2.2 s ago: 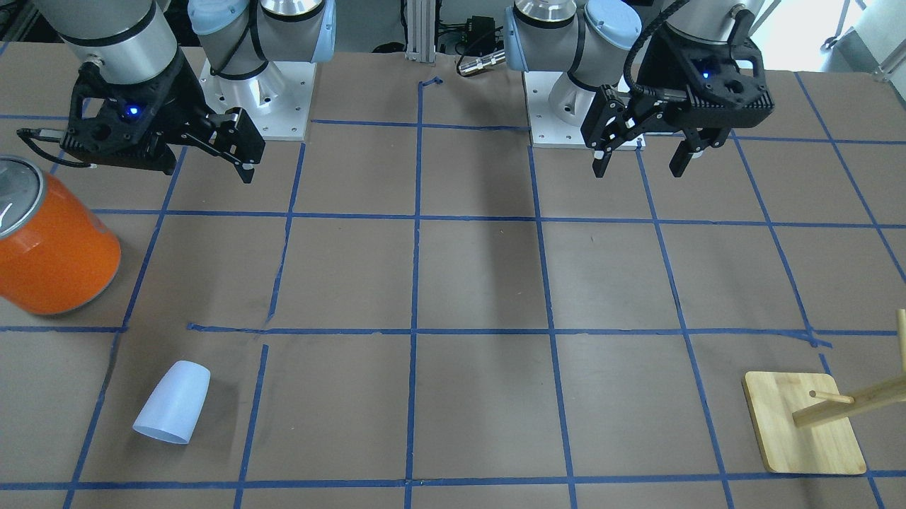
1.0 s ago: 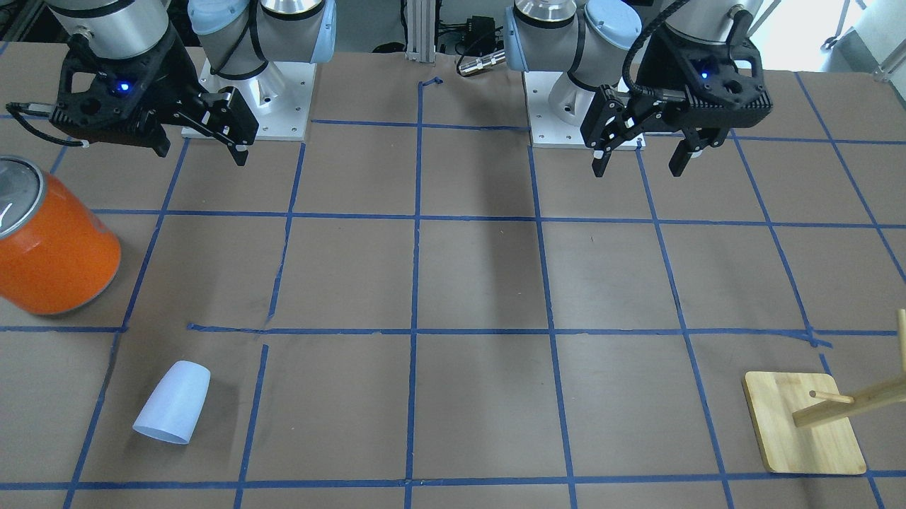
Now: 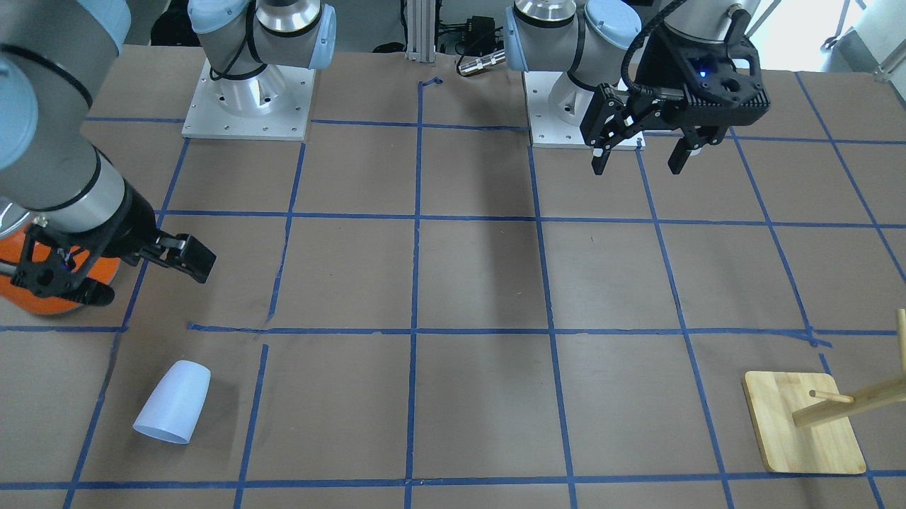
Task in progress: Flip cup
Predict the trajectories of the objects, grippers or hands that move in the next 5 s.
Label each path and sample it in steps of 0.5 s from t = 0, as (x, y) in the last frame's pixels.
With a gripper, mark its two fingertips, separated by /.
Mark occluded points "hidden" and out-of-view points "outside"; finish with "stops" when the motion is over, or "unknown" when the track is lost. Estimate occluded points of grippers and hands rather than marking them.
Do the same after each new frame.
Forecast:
pale blue plastic cup: (173, 403) (173, 403) (173, 403) (173, 403) (173, 405) (172, 420) (195, 431) (310, 428) (381, 414) (416, 389) (451, 365)
robot's right gripper: (204, 275)/(141, 260) (186, 349)/(127, 329) (190, 383)/(135, 363) (198, 400)/(145, 380) (202, 409)/(150, 390) (191, 422)/(147, 406) (221, 436)/(170, 427) (328, 412)/(277, 431) (409, 381)/(385, 420) (447, 354)/(442, 394) (466, 339)/(465, 377)

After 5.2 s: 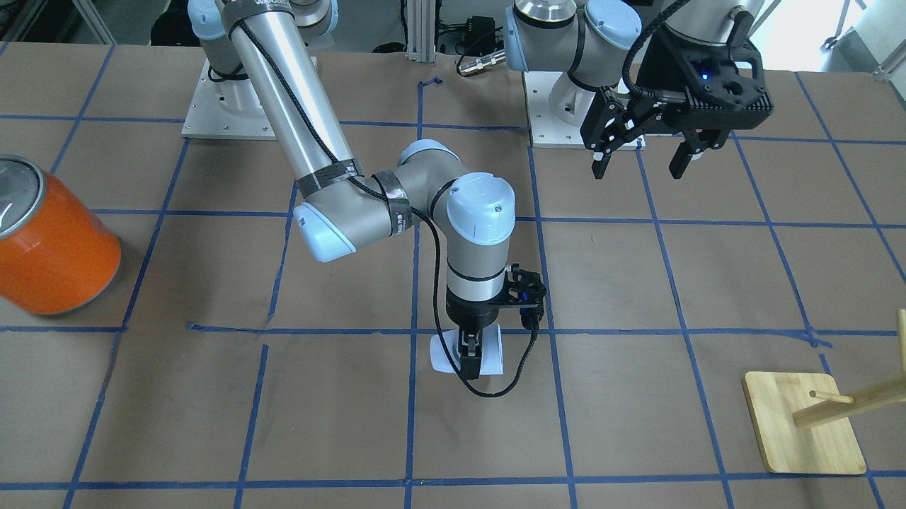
robot's left gripper: (669, 175)/(598, 176) (668, 175)/(597, 175) (668, 174)/(598, 174) (672, 175)/(602, 175) (669, 192)/(599, 193) (614, 274)/(553, 269) (555, 337)/(505, 330) (526, 345)/(481, 338) (500, 348)/(460, 342) (465, 342)/(448, 342) (463, 343)/(461, 344)
robot's right gripper: (469, 336)/(468, 374) (475, 334)/(475, 371) (476, 331)/(476, 375) (461, 336)/(450, 383) (343, 347)/(279, 383) (219, 357)/(144, 362) (203, 341)/(129, 334) (208, 314)/(136, 306) (214, 275)/(143, 267) (215, 237)/(143, 228) (233, 208)/(163, 195)

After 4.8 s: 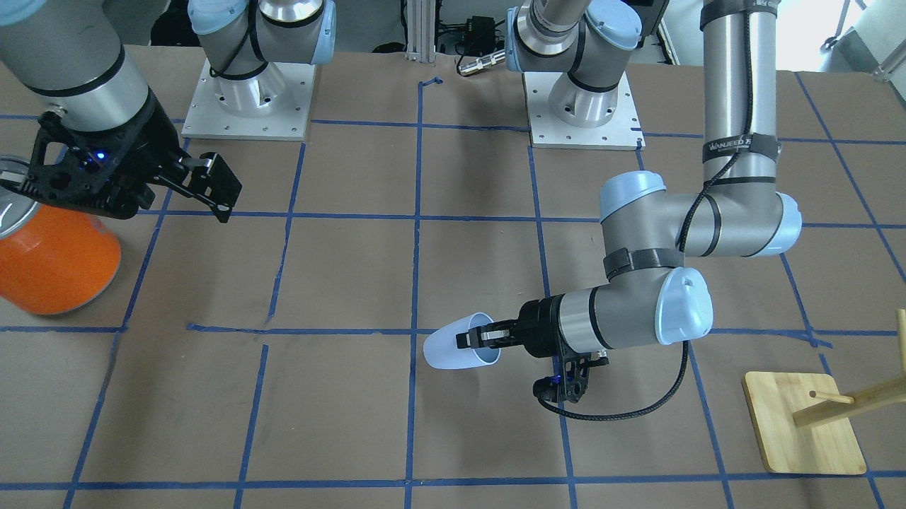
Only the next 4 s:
pale blue plastic cup: (462, 344) (533, 377) (604, 410) (626, 415) (635, 413) (642, 411) stops
robot's left gripper: (458, 342)/(456, 342) (505, 362)/(503, 362) (585, 396)/(583, 396) (625, 402)/(623, 402) (630, 396)/(628, 396) (643, 395)/(612, 392) (649, 356)/(580, 345) (632, 250)/(558, 238) (608, 201)/(537, 194)
robot's right gripper: (226, 216)/(155, 203) (240, 201)/(168, 191) (241, 199)/(167, 193) (241, 199)/(166, 196) (240, 203)/(165, 199) stops

